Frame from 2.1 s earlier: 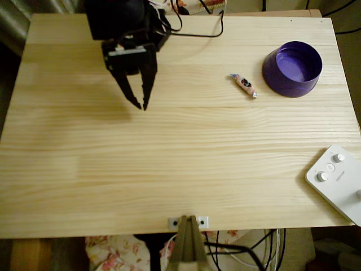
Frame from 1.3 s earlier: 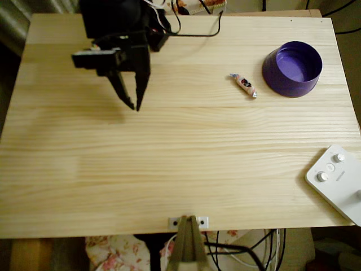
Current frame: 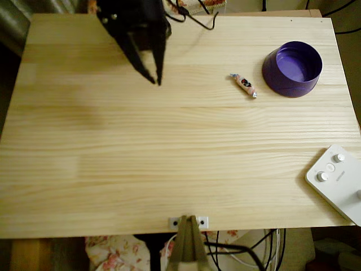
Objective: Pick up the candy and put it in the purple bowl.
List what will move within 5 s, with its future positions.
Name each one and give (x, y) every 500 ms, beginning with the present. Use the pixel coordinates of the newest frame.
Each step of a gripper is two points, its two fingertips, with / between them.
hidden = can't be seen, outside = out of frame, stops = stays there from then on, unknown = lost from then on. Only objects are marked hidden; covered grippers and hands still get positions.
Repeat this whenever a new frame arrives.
gripper: (159, 84)/(158, 85) (204, 65)/(203, 66) (225, 60)/(225, 60) (228, 63)/(227, 64) (228, 67)/(227, 67) (234, 69)/(230, 72) (241, 78)/(233, 82) (244, 79)/(230, 85) (248, 83)/(235, 89) (249, 84)/(237, 91) (250, 86)/(243, 89)

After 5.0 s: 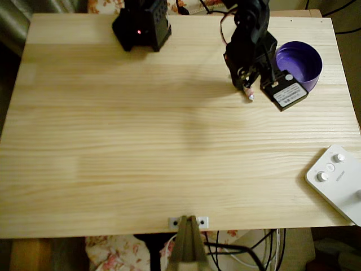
pink wrapped candy: (244, 85) (259, 56) (277, 52) (295, 47) (305, 48) (303, 56) (293, 69) (292, 72) stops
gripper: (250, 86)/(243, 89) (263, 58)/(256, 63) (304, 31)/(299, 39) (306, 40)/(303, 48) (310, 46)/(307, 53) (311, 47)/(304, 62) (315, 39)/(314, 41) (270, 76)/(270, 77) (198, 113)/(194, 114) (157, 118)/(157, 118) (144, 112)/(143, 112)

